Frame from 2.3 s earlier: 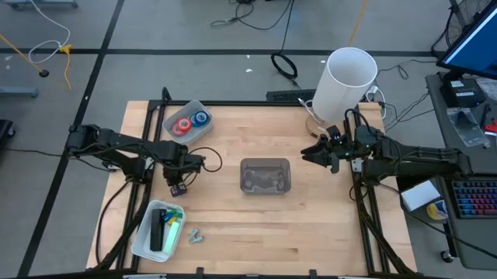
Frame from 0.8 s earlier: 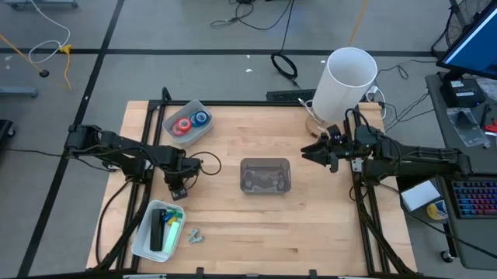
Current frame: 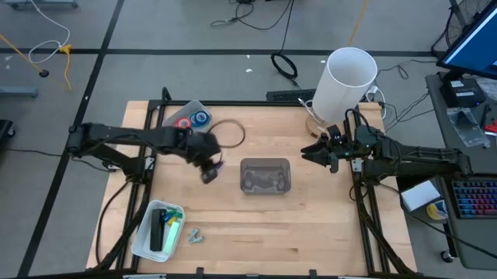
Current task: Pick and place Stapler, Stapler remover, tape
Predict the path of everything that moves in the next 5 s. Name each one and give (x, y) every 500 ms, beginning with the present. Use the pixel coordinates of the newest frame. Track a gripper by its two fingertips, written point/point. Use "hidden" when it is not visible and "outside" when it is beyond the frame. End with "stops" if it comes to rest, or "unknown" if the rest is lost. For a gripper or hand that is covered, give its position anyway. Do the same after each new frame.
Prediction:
white staple remover: (218, 165) (248, 166) (266, 166) hidden hidden hidden hidden (259, 181) stops
robot's left gripper: (214, 167)/(215, 169) (260, 156)/(261, 158) (256, 168)/(256, 171) (252, 173)/(253, 176) (254, 173)/(255, 177) (255, 174)/(256, 179) (247, 171)/(252, 177) (205, 205)/(211, 213) (203, 230)/(209, 238) (193, 240)/(198, 248) (194, 238)/(199, 246)

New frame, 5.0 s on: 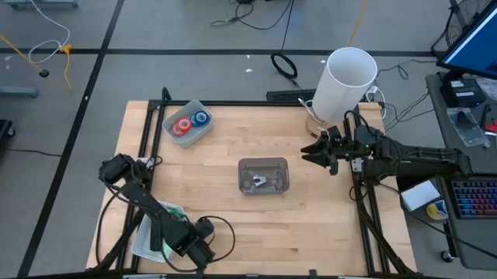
robot's left gripper: (194, 238)/(199, 246) (193, 238)/(198, 246) (199, 241)/(201, 243) (211, 230)/(212, 232) (234, 197)/(235, 199) (264, 162)/(265, 164) (280, 166)/(281, 168) (280, 170)/(281, 172) (277, 172)/(278, 174) (276, 169)/(279, 175) (271, 165)/(275, 173)

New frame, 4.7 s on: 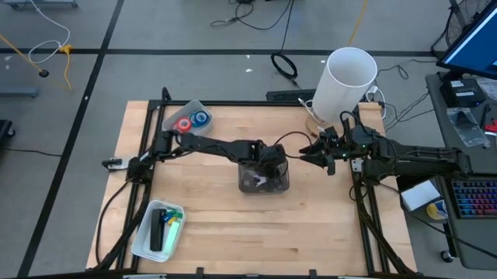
robot's left gripper: (276, 167)/(279, 175) (258, 162)/(262, 170) (235, 148)/(239, 157) (223, 152)/(227, 160) (208, 156)/(211, 163) (195, 153)/(198, 160) (190, 150)/(193, 156) (192, 150)/(194, 156) (190, 147)/(192, 154) (192, 153)/(193, 160) (193, 157)/(193, 166)
robot's right gripper: (300, 157)/(299, 152) (300, 157)/(299, 152) (300, 157)/(299, 152) (300, 157)/(299, 152) (300, 157)/(299, 152) (303, 157)/(302, 150) (309, 155)/(309, 148) (310, 162)/(308, 156) stops

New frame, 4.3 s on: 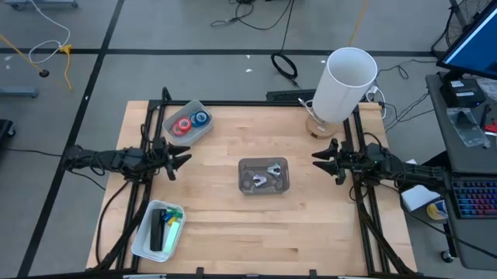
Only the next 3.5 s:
robot's left gripper: (190, 148)/(193, 155) (193, 157)/(193, 165) stops

